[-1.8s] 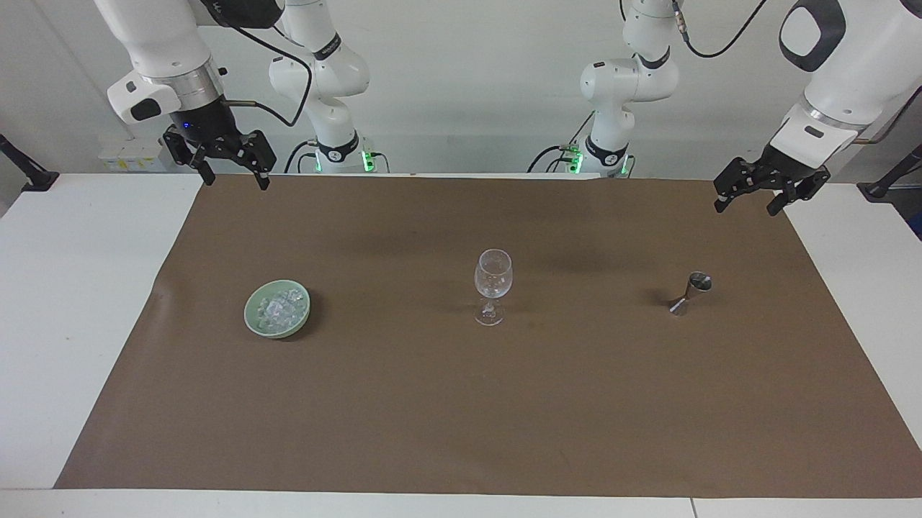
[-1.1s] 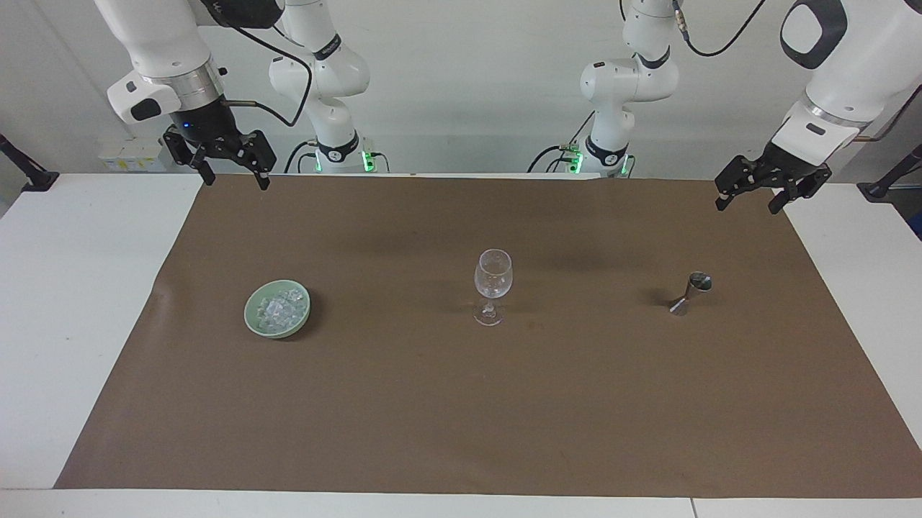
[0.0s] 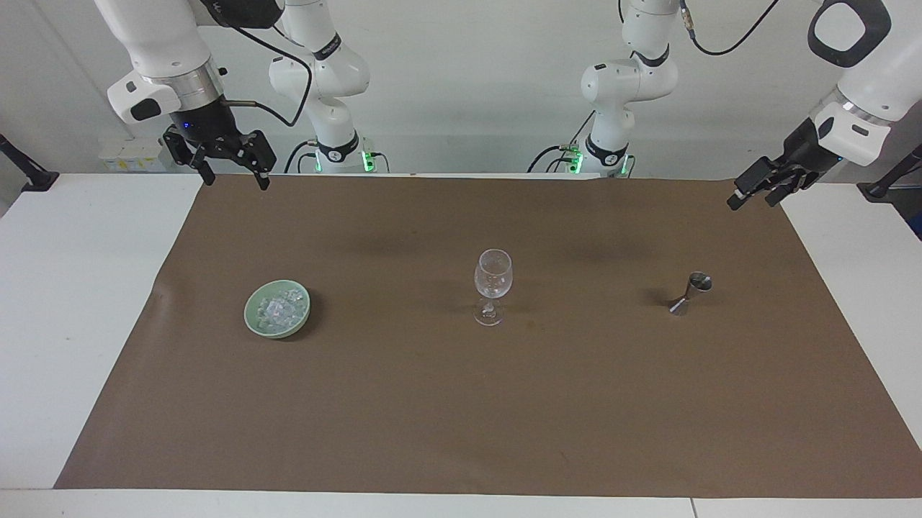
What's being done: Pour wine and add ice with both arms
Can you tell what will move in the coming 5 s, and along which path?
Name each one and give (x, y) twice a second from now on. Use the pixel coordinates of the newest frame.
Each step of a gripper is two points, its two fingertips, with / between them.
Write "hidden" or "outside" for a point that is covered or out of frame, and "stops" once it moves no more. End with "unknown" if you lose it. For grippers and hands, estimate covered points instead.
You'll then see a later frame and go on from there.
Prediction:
robot's left gripper: (734, 206)/(769, 202) (740, 211)/(754, 196) (739, 214)/(747, 196) (749, 214)/(750, 197) (765, 225)/(748, 206) (761, 246)/(735, 223) (762, 267)/(730, 243) (753, 283)/(719, 257) (739, 295)/(707, 268) (730, 298)/(699, 270) (730, 297)/(698, 269)

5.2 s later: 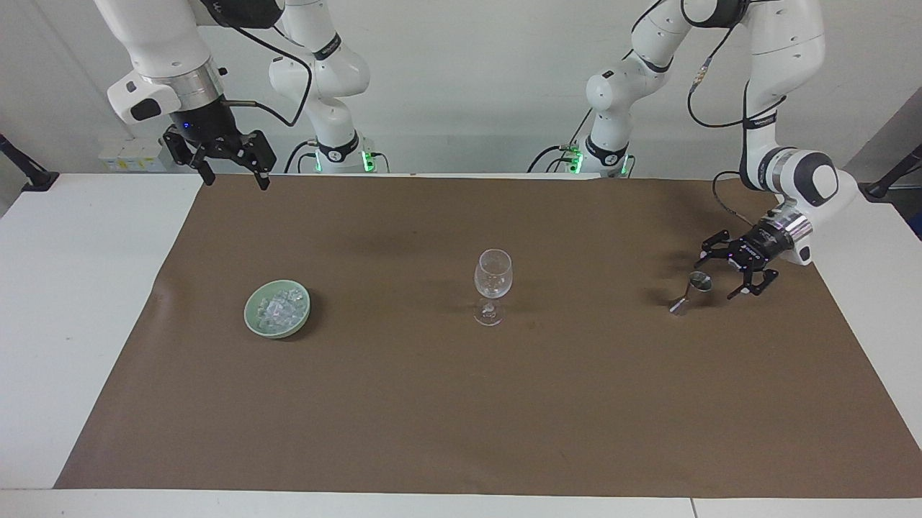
robot's left gripper: (730, 297)/(698, 269) (729, 298)/(697, 269) (727, 297)/(696, 268) (727, 302)/(697, 272) (721, 305)/(691, 276) (716, 307)/(687, 278) (713, 309)/(684, 280) (707, 311)/(678, 282) (702, 311)/(677, 286) stops

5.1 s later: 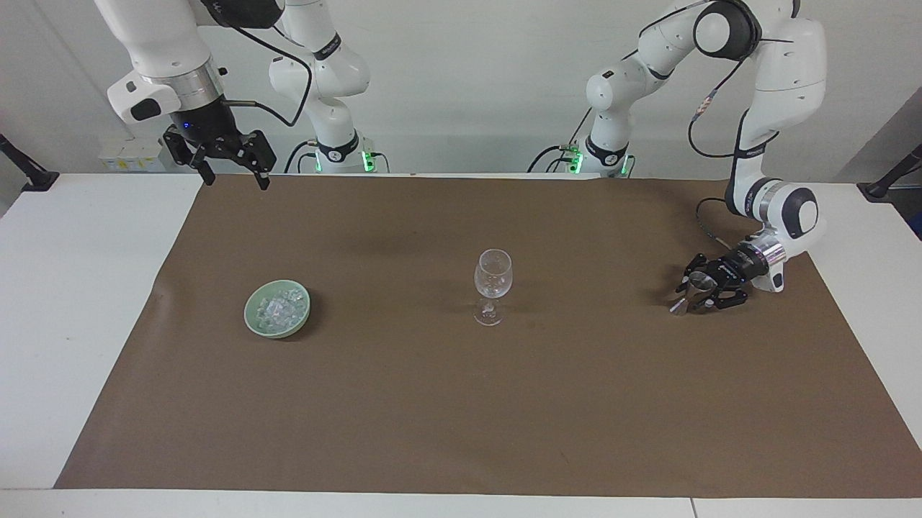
metal jigger: (690, 294) (689, 294) (687, 295) (685, 297) (682, 299) (666, 303) (636, 308) (617, 304) (604, 290) (580, 284) (566, 281)
robot's left gripper: (696, 308)/(680, 292) (691, 305)/(682, 296) (689, 305)/(682, 298) (686, 307)/(679, 300) (684, 309)/(677, 302) (668, 312)/(662, 305) (639, 320)/(633, 312) (621, 317)/(614, 309) (610, 302)/(603, 295) (585, 297)/(578, 290) (571, 292)/(564, 286)

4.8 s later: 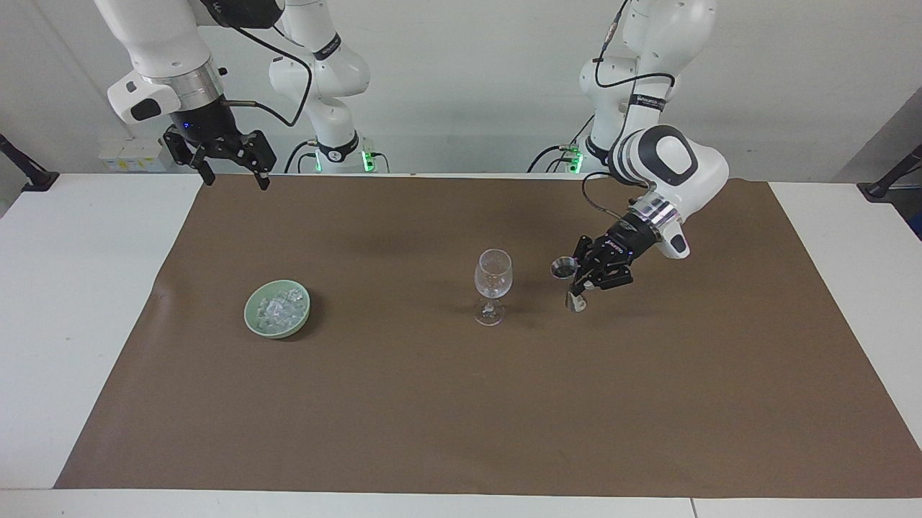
metal jigger: (569, 282) (560, 280) (548, 276) (539, 274) (533, 273) stops
robot's left gripper: (575, 294)/(569, 288) (561, 290)/(555, 284) (550, 287)/(544, 282) (547, 286)/(541, 281) (538, 282)/(533, 278) (535, 281)/(530, 277) stops

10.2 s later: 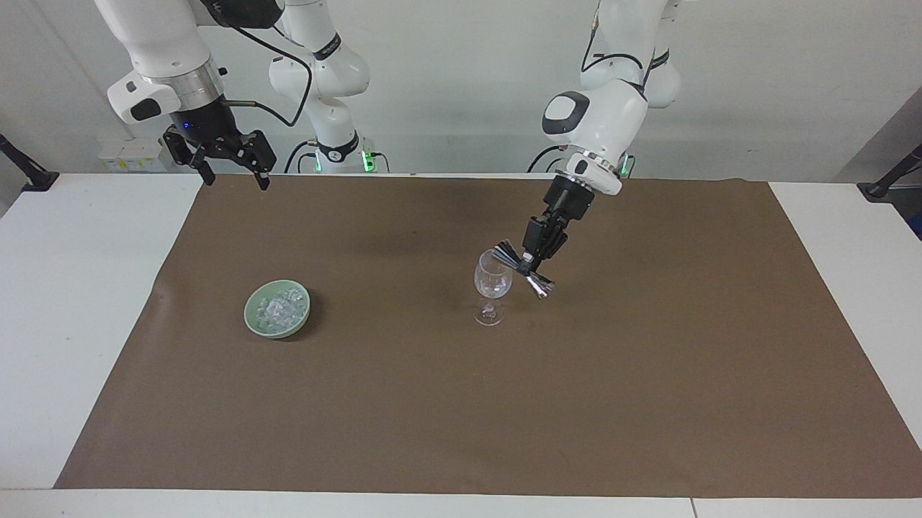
metal jigger: (521, 269) (520, 269) (519, 268) (519, 268) (534, 269) (588, 273) (648, 264) (708, 258) (714, 271) (718, 278) (707, 285)
robot's left gripper: (523, 273)/(527, 275) (522, 274)/(527, 276) (518, 272)/(524, 274) (518, 271)/(525, 274) (524, 273)/(530, 275) (600, 278)/(598, 276) (692, 266)/(684, 262) (718, 269)/(708, 264) (719, 282)/(710, 276) (722, 289)/(713, 283) (710, 297)/(702, 291)
robot's right gripper: (213, 182)/(263, 186) (213, 182)/(263, 186) (213, 182)/(263, 186) (213, 182)/(263, 186) (213, 182)/(263, 186) (213, 182)/(263, 186) (213, 182)/(263, 186) (213, 182)/(263, 186) (213, 184)/(264, 189) (221, 218)/(269, 221) (233, 273)/(281, 268)

